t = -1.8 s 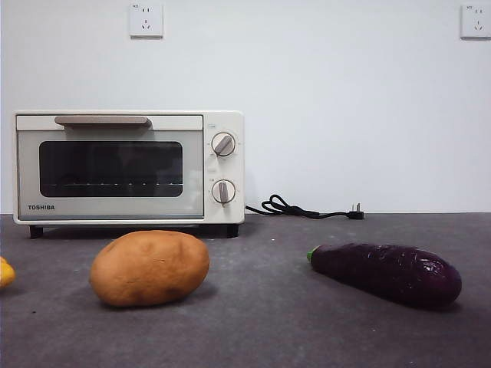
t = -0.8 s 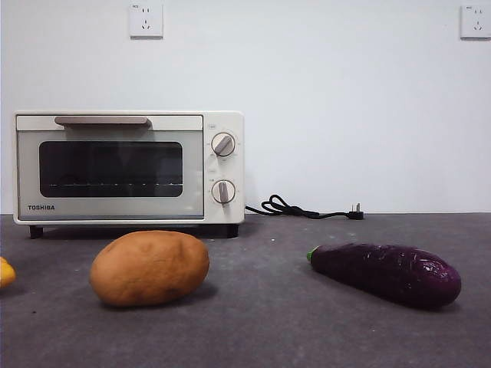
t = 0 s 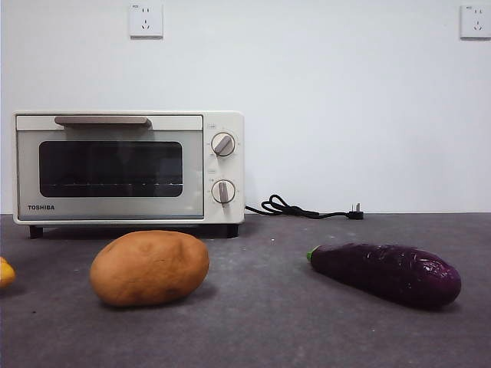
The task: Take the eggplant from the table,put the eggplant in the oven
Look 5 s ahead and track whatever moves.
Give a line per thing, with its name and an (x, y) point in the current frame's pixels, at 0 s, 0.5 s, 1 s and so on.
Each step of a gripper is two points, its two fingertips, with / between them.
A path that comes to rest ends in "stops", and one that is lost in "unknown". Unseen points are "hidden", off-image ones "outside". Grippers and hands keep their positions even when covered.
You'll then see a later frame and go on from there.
oven door with glass window: (110, 166) (110, 166) (110, 166) (110, 166) (110, 166) (110, 166) (110, 166) (109, 166) (106, 167) (102, 169) (101, 170)
left gripper: outside outside outside (58, 21)/(61, 20) (66, 56)/(69, 54) (75, 99)/(78, 97) (85, 116)/(88, 113) (100, 116)/(103, 114) (121, 120)/(124, 118) (133, 110)/(136, 107) (129, 45)/(133, 43)

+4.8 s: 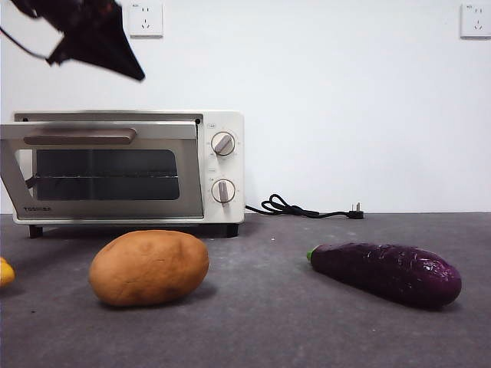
oven door with glass window: (101, 170) (101, 170) (101, 170) (101, 170) (101, 170) (100, 170) (99, 172) (95, 186) (91, 222) stops
left gripper: (140, 80)/(144, 77) (112, 5)/(116, 3) (94, 15)/(97, 11) outside outside (68, 84)/(72, 82) (77, 121)/(81, 119) (84, 90)/(88, 87) (72, 10)/(76, 8) outside outside
right gripper: outside outside outside outside (437, 24)/(443, 25) (426, 20)/(432, 21) (426, 20)/(432, 21) (427, 21)/(433, 21) (428, 21)/(434, 22) (433, 23)/(441, 24) (378, 6)/(449, 56)

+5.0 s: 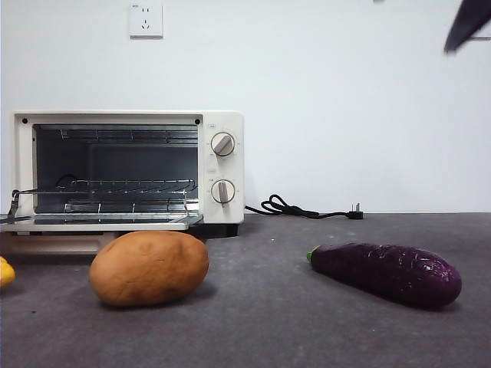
purple eggplant: (387, 274) (387, 274) (387, 274) (387, 275) (375, 269) (296, 168) (190, 94) (143, 121) (118, 132) (126, 140) (142, 142)
right gripper: (378, 1)/(449, 51) (371, 140)/(446, 171) (377, 260)/(458, 271) (397, 292)/(460, 289) (397, 284)/(443, 271) (312, 178)/(349, 175) (190, 95)/(230, 118) (135, 118)/(169, 142) (99, 126)/(127, 151) (99, 132)/(121, 157) (115, 135)/(131, 160)

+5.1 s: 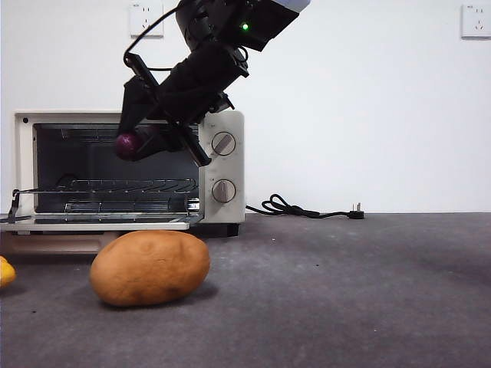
purple eggplant: (144, 143) (144, 169) (143, 175) stops
right gripper: (117, 136)/(133, 160) (128, 119)/(145, 150) (120, 116)/(139, 147) (102, 79)/(125, 112) (110, 17)/(141, 50) outside outside outside outside outside outside

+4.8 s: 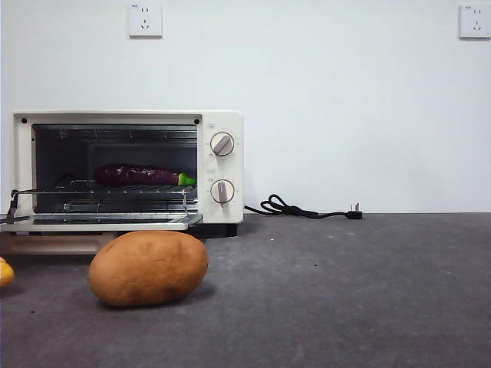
purple eggplant: (143, 175) (143, 175) (143, 175) (143, 175) (143, 175) (143, 175) (147, 170) (153, 167) (157, 173) stops
oven door with glass window: (91, 223) (91, 223) (91, 223) (91, 223) (91, 223) (91, 223) (93, 203) (101, 171) (110, 166) stops
left gripper: outside outside outside outside outside outside outside (2, 154)/(5, 151) (17, 142)/(20, 139) (17, 109)/(20, 106) (17, 49)/(21, 47)

